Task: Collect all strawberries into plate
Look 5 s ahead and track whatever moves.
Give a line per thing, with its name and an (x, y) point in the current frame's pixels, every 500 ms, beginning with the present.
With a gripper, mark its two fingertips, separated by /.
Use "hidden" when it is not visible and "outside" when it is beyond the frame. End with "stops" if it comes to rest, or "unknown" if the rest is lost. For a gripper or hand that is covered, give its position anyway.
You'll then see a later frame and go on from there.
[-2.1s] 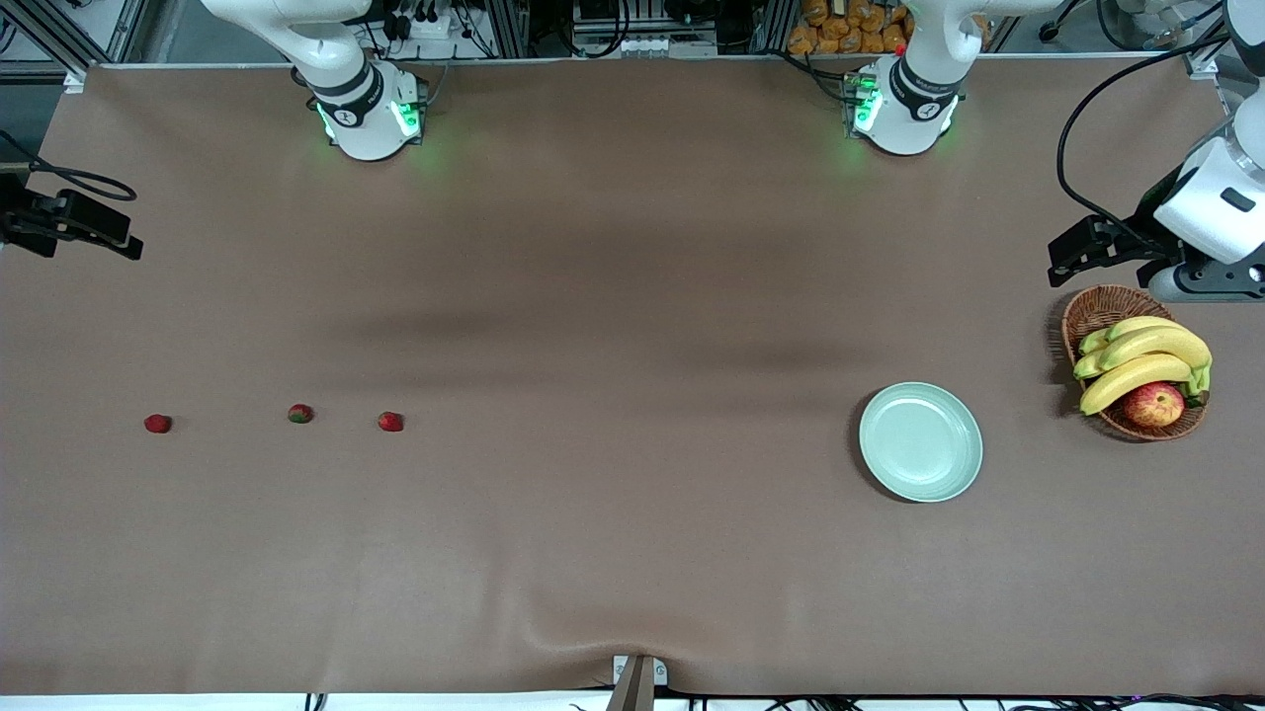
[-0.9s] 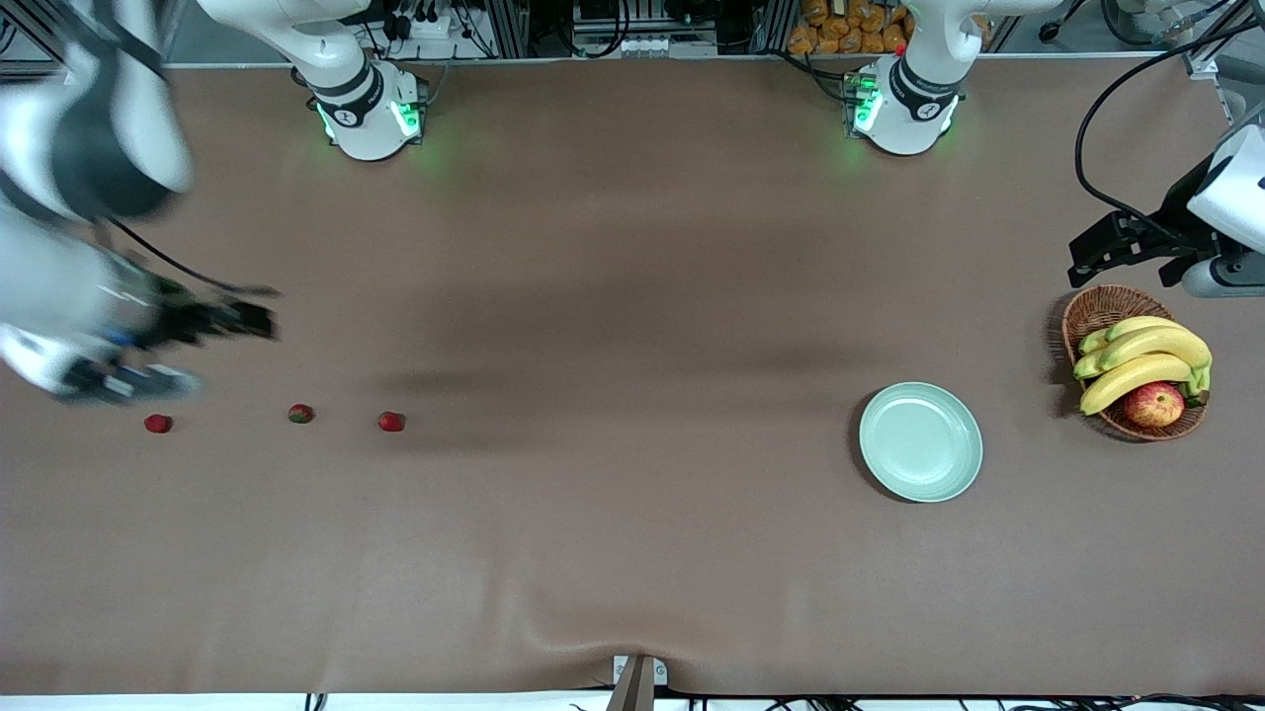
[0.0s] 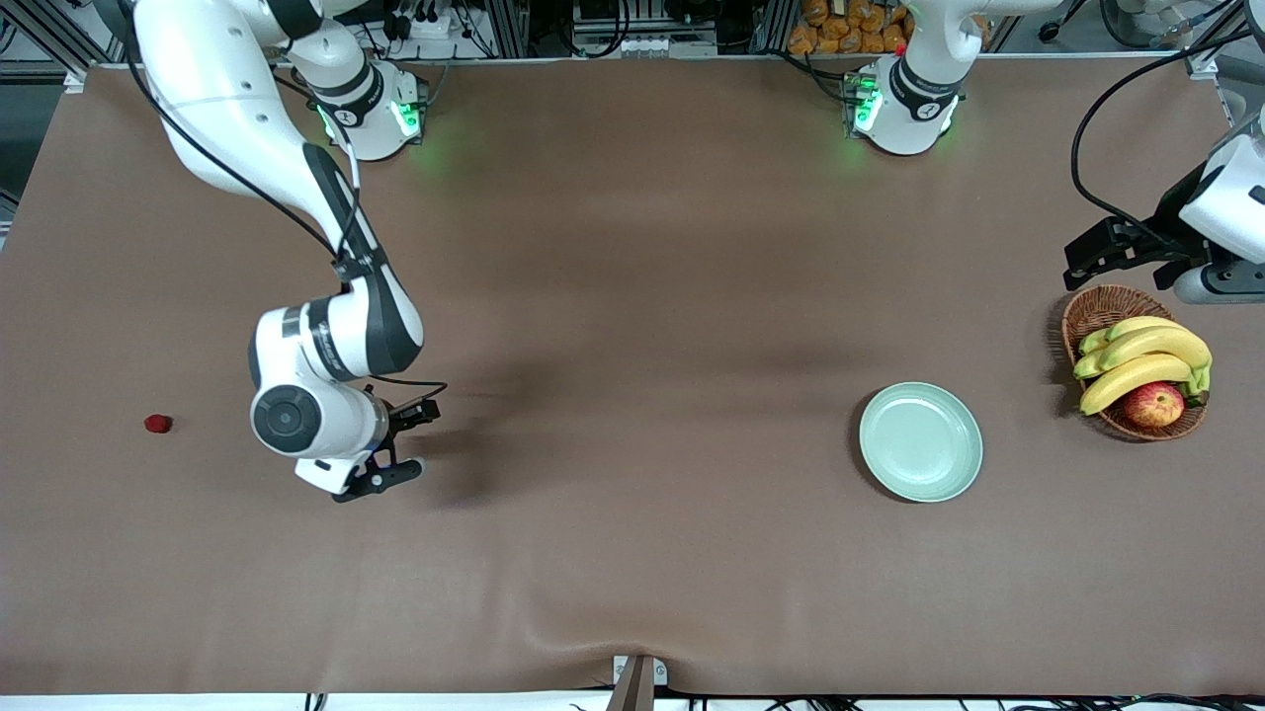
robot's right gripper: (373, 435)/(426, 416) (379, 440)/(427, 414) (376, 440)/(422, 412) (352, 440)/(396, 410) (367, 438)/(409, 406) (375, 434)/(404, 412) (383, 431)/(398, 420) (425, 467)/(440, 454) (542, 467)/(557, 454) (608, 442)/(623, 430) (661, 425)/(677, 415)

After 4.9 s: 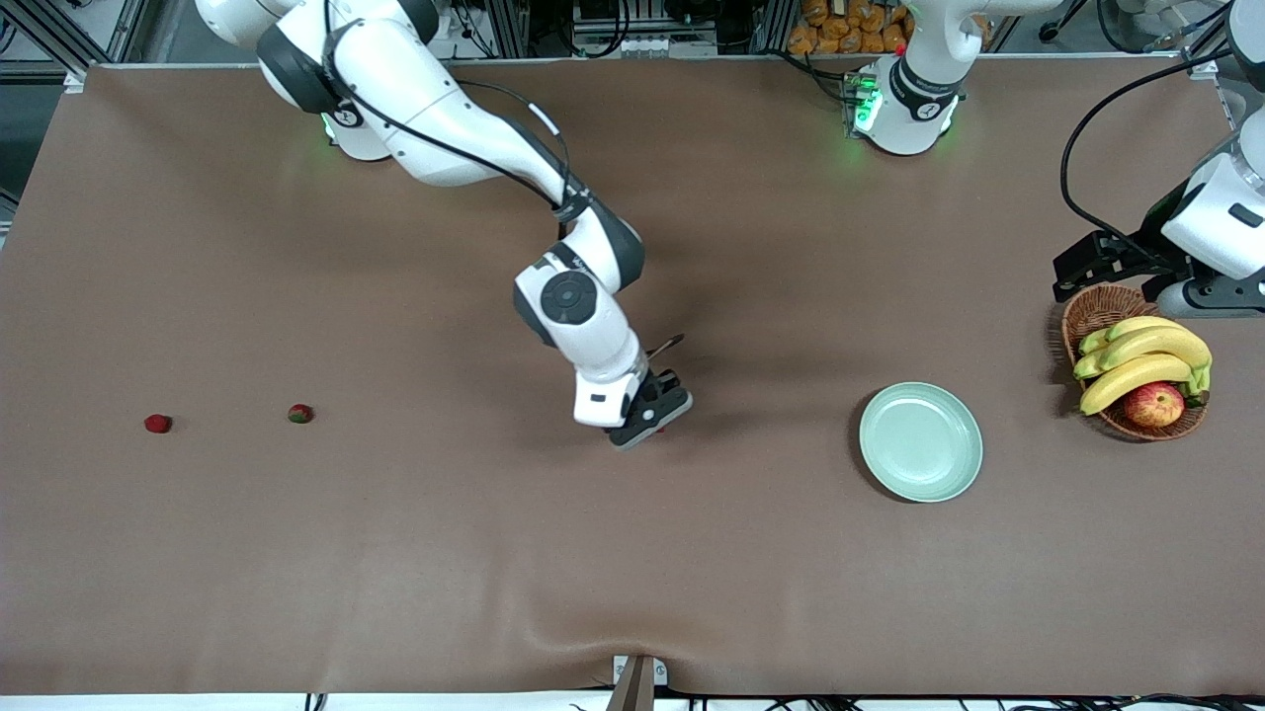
robot's left gripper: (1059, 296)/(1141, 295) (1047, 301)/(1128, 301) (1032, 314)/(1111, 315) (1006, 327)/(1085, 327) (875, 362)/(944, 360) (789, 396)/(853, 391) (707, 435)/(760, 417) (690, 439)/(737, 413) (683, 432)/(725, 403) (685, 431)/(718, 407) (695, 427)/(707, 418)
robot's right gripper: (648, 432)/(663, 421) (687, 412)/(703, 403) (689, 416)/(708, 406) (659, 440)/(708, 417) (578, 464)/(636, 447) (425, 462)/(487, 461) (315, 450)/(374, 460) (265, 426)/(319, 430) (249, 421)/(302, 419) (266, 414)/(316, 411) (273, 413)/(321, 411)

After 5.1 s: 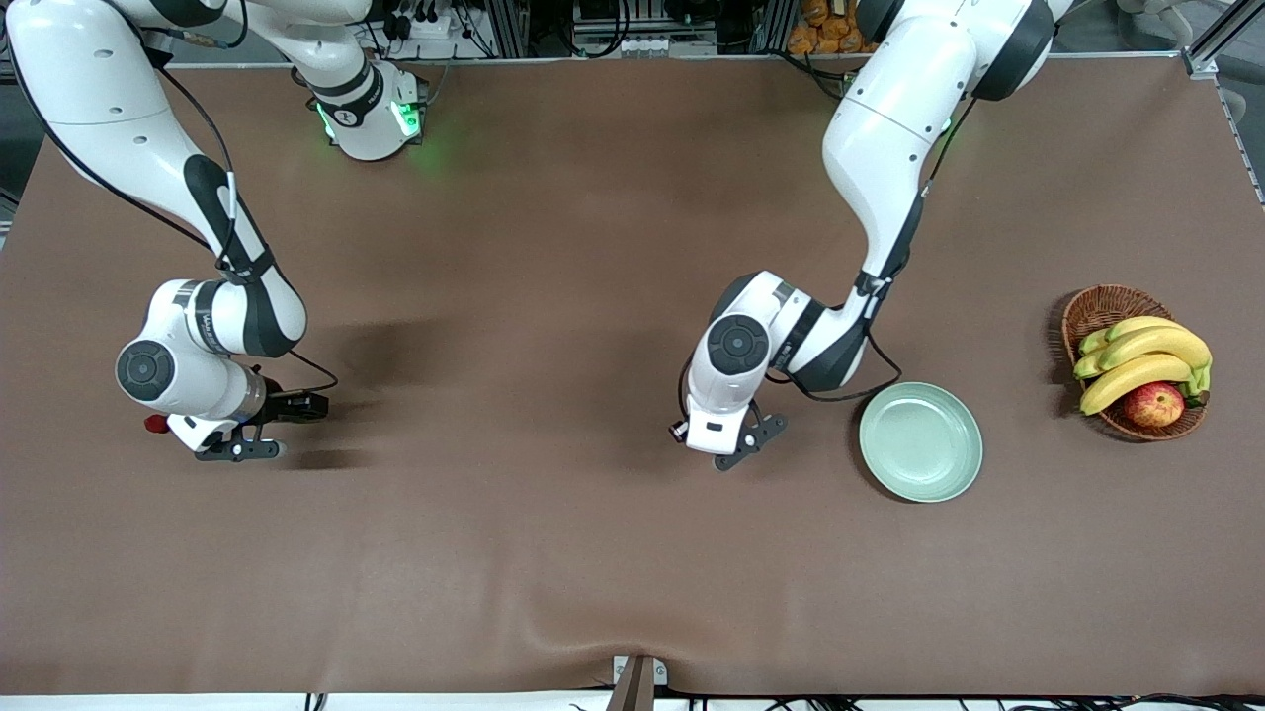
red strawberry: hidden (828, 429) (902, 425) (918, 439) (928, 471) stops
red strawberry with green top: (300, 413) (302, 413) (362, 431) (475, 429) (579, 408) (629, 399) (670, 392) (685, 388) (686, 387) hidden hidden
robot's left gripper: (696, 432)/(708, 424) (780, 459)/(795, 450) (898, 442)/(914, 435) (914, 453)/(929, 446) (923, 468)/(974, 448) (927, 449)/(986, 428) (868, 427)/(929, 413) (773, 422)/(828, 403) (694, 408)/(735, 375) (676, 409)/(709, 372) (681, 404)/(700, 383)
robot's right gripper: (275, 413)/(321, 411) (293, 416)/(310, 414) (357, 445)/(374, 440) (476, 441)/(493, 438) (572, 418)/(589, 418) (647, 403)/(664, 402) (660, 403)/(692, 400) (575, 421)/(628, 425) (392, 414)/(448, 420) (239, 409)/(293, 417) (114, 415)/(172, 411)

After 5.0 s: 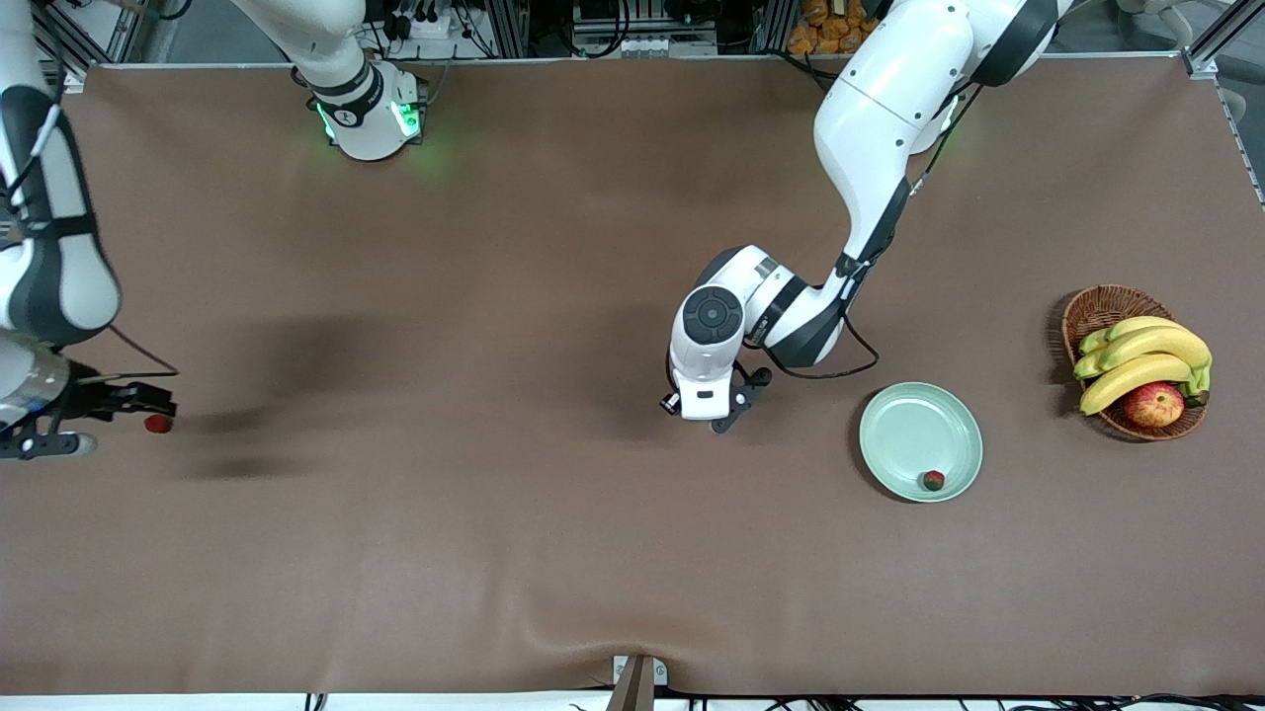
red strawberry with green top: hidden hidden (808, 425) (865, 428) (926, 435) (936, 447) (945, 460) stops
red strawberry: (158, 423) (158, 423) (158, 423) (158, 423) (158, 423) hidden hidden hidden hidden (627, 389) (627, 389)
robot's left gripper: (681, 404)/(700, 383) (687, 406)/(698, 395) (779, 439)/(791, 428) (890, 451)/(906, 443) (916, 448)/(943, 437) (937, 435)/(994, 415) (959, 397)/(1025, 379) (947, 387)/(1014, 371) (944, 387)/(1012, 371) (934, 388)/(1002, 374) (919, 397)/(985, 384)
robot's right gripper: (111, 416)/(169, 412) (105, 450)/(160, 436) (112, 441)/(163, 430) (129, 432)/(178, 423) (153, 420)/(170, 417) (219, 465)/(236, 456) (423, 469)/(436, 453) (574, 418)/(581, 400) (609, 405)/(620, 371) (485, 489)/(520, 440) (260, 491)/(325, 453)

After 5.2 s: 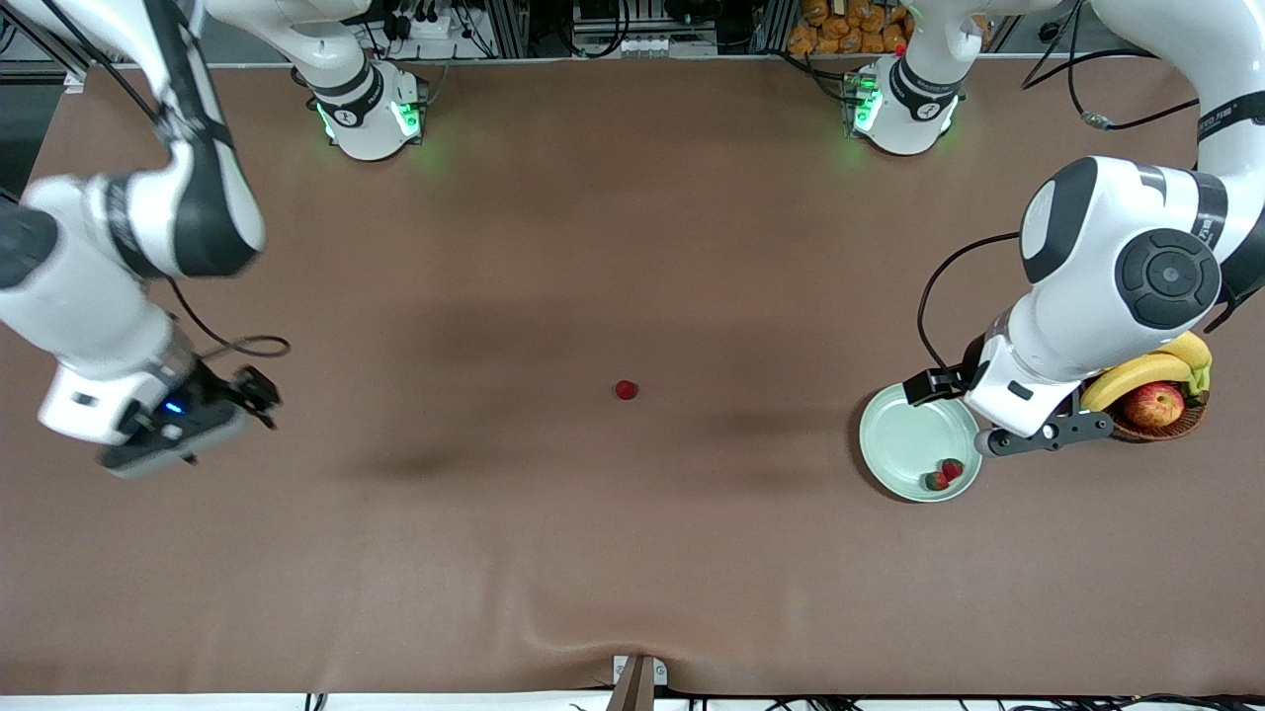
red strawberry: (627, 389) (627, 389) (627, 389) (627, 389) (627, 389) hidden hidden hidden hidden (692, 430) (803, 448)
robot's left gripper: (917, 399)/(984, 387) (893, 403)/(960, 394) (844, 408)/(908, 402) (723, 387)/(783, 381) (622, 381)/(675, 374) (612, 382)/(657, 376) (612, 387)/(648, 383) (615, 389)/(640, 386) (617, 401)/(634, 399) (684, 431)/(703, 426) (808, 447)/(829, 441)
robot's right gripper: (197, 459)/(270, 427) (146, 361)/(223, 349) (97, 307)/(172, 306) (61, 262)/(140, 261) (58, 256)/(137, 258) (46, 254)/(127, 257) (38, 253)/(119, 256) (38, 253)/(119, 256) (32, 251)/(114, 255) stops

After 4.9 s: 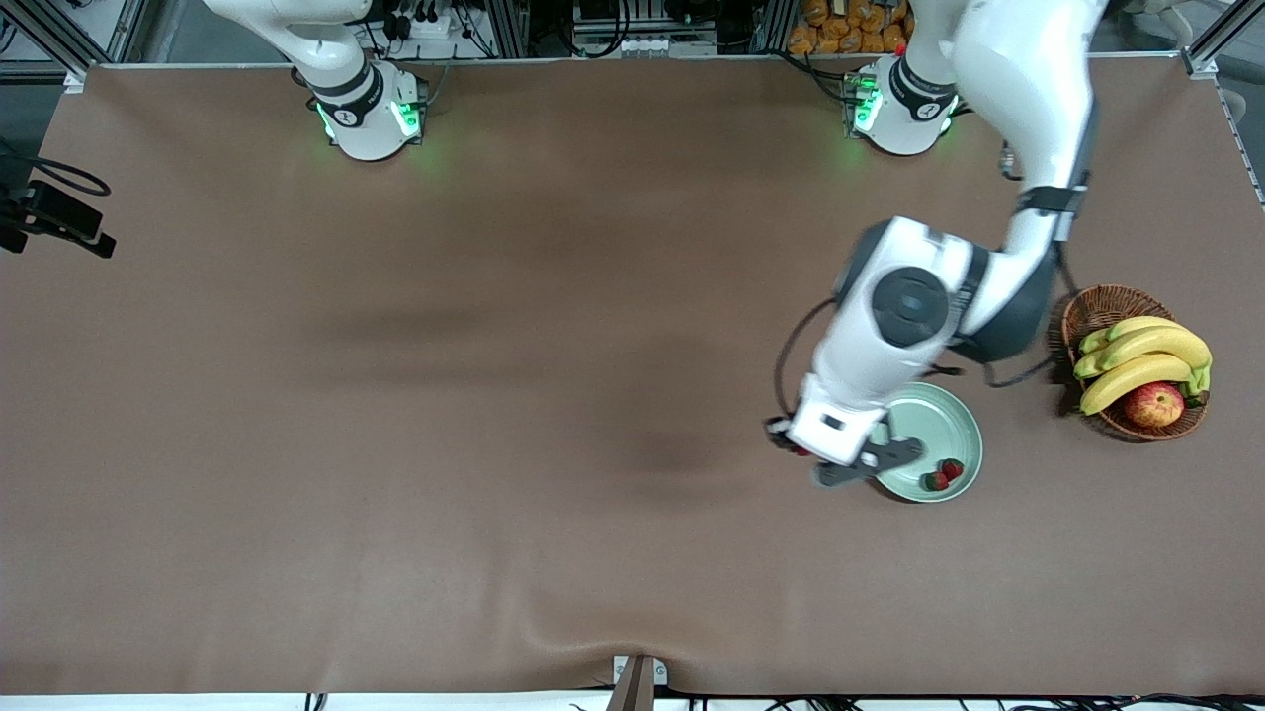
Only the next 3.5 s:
red strawberry: (803, 448) hidden hidden hidden (931, 446) stops
robot's left gripper: (794, 446)/(814, 440) (890, 442)/(909, 437) (910, 438)/(931, 433) (937, 452)/(998, 438) (1004, 413)/(1073, 394) (1063, 350)/(1138, 336) (1066, 297)/(1148, 289) (1064, 276)/(1146, 272)

